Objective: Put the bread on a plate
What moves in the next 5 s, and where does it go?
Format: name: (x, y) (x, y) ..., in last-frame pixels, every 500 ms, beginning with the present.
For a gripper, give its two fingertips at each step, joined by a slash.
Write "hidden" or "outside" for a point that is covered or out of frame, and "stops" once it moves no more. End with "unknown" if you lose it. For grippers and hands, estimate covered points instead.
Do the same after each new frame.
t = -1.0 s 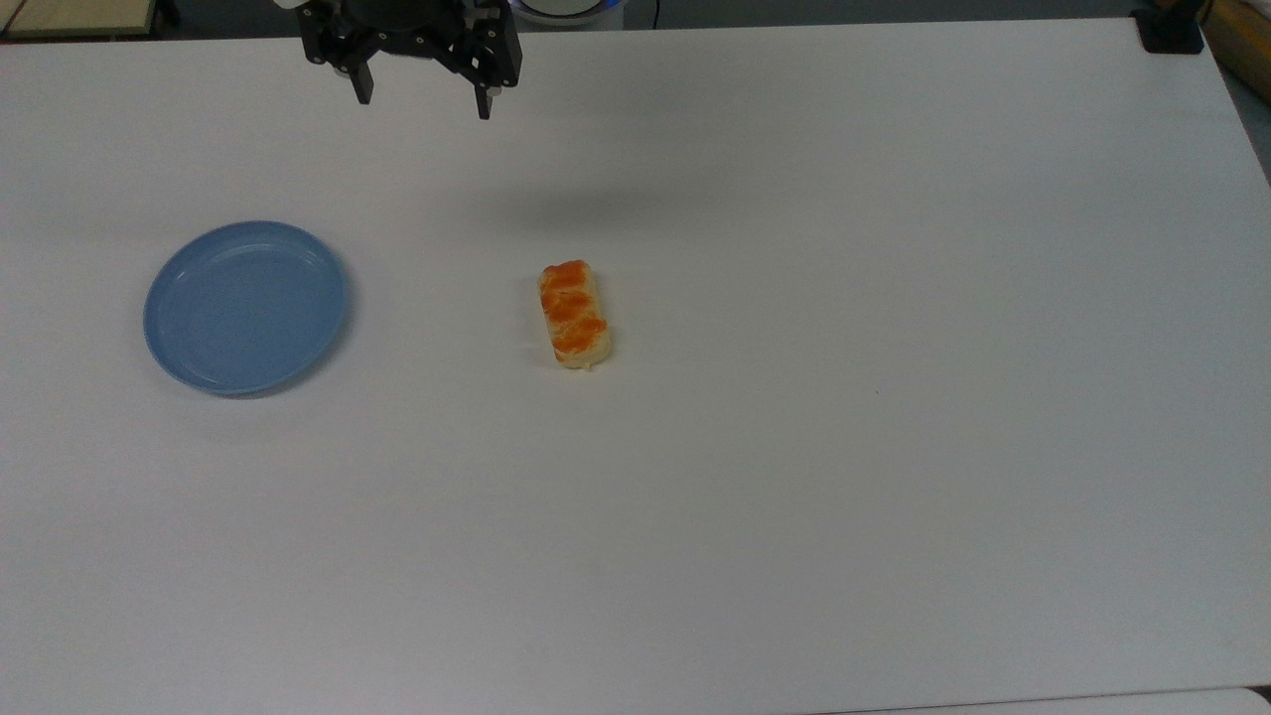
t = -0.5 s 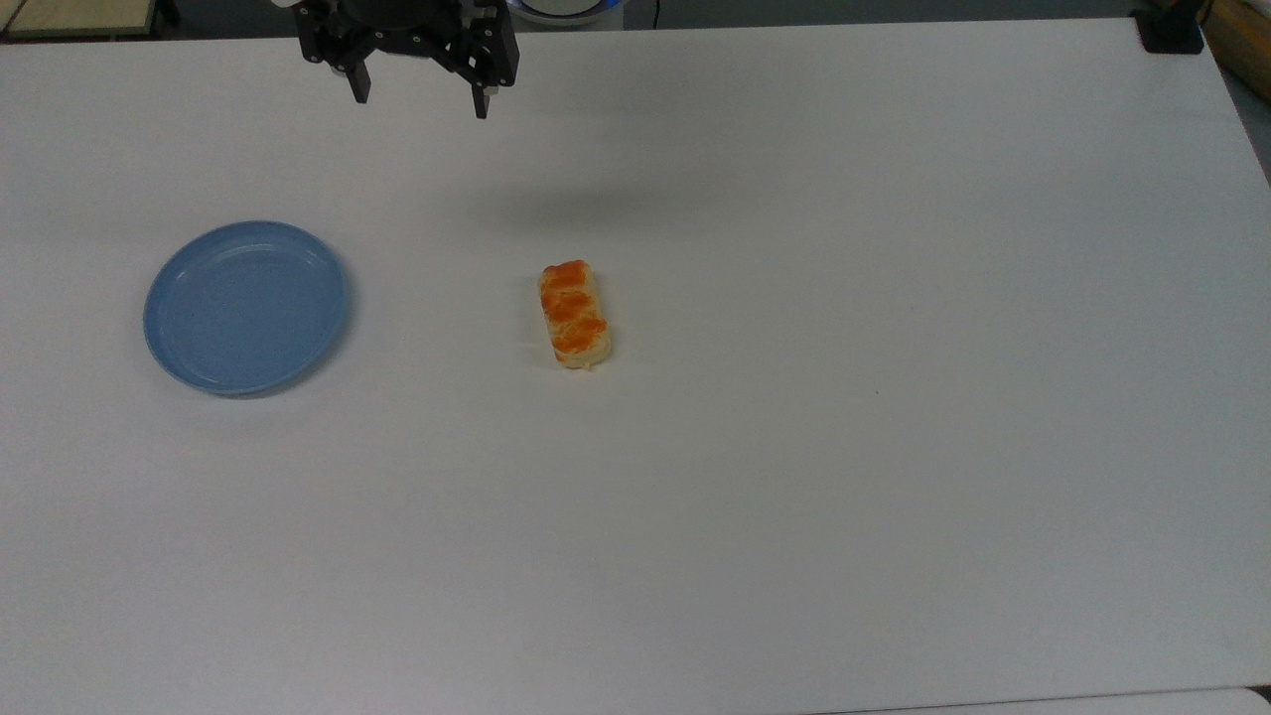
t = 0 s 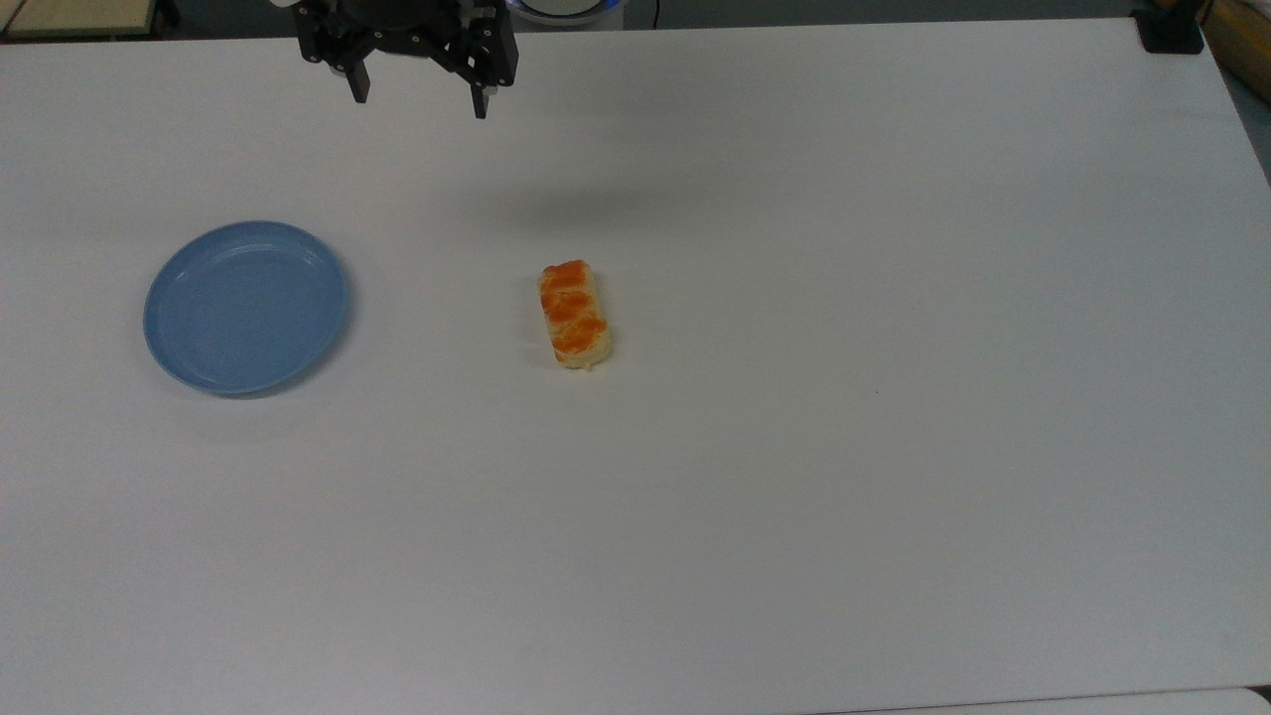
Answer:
golden bread roll: (574, 314) (574, 314) (574, 314) (574, 314) (574, 314) (574, 314) (575, 315) (572, 300) (550, 241) (451, 187) (269, 181)
black two-finger gripper: (361, 101)/(481, 117) (363, 101)/(483, 117) (393, 125)/(510, 136) (454, 181)/(566, 186) (517, 268)/(618, 269) (534, 305)/(623, 300) (539, 309)/(611, 304) (546, 292)/(593, 288) (526, 224)/(572, 222) (427, 165)/(474, 169) (247, 159)/(297, 177)

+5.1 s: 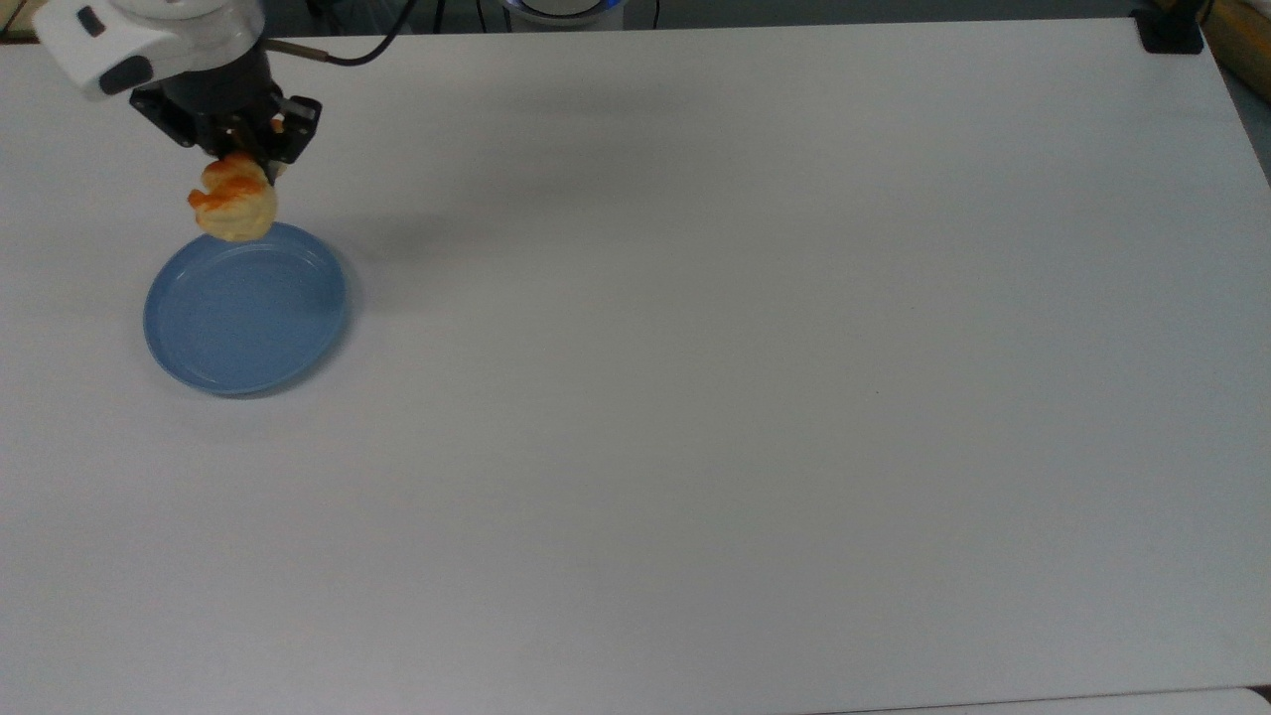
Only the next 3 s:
golden bread roll: (242, 181) (227, 249) (248, 321) (260, 328) stops
black two-finger gripper: (220, 159)/(270, 179) (204, 229)/(255, 249) (220, 300)/(278, 320) (199, 294)/(297, 319) (205, 216)/(313, 250) (348, 150)/(464, 171) (419, 129)/(538, 141)

